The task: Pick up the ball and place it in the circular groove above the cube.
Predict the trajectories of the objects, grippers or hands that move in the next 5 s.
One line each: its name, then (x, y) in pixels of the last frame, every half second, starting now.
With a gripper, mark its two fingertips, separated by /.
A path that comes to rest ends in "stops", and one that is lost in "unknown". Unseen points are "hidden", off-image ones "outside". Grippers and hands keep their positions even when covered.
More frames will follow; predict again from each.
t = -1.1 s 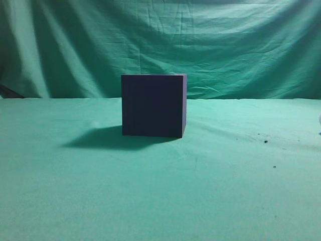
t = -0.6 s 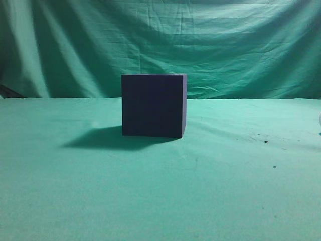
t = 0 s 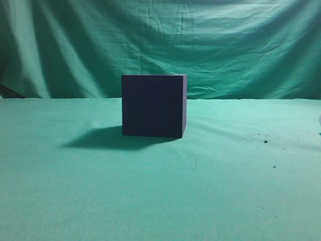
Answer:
white golf ball: (320, 120) (320, 120) (320, 120) (320, 120) (320, 120) (320, 120) (320, 112) (287, 72) (178, 21) (166, 47) (157, 73)
robot's right gripper: outside outside outside outside outside (317, 115)/outside (316, 131)/outside (284, 75)/(303, 74) (162, 29)/(181, 32) (150, 60)/(169, 61) (138, 64)/(172, 65)

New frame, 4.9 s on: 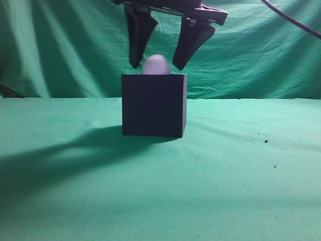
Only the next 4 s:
robot's right gripper: (141, 65)/(171, 66) (178, 8)/(184, 9) outside stops

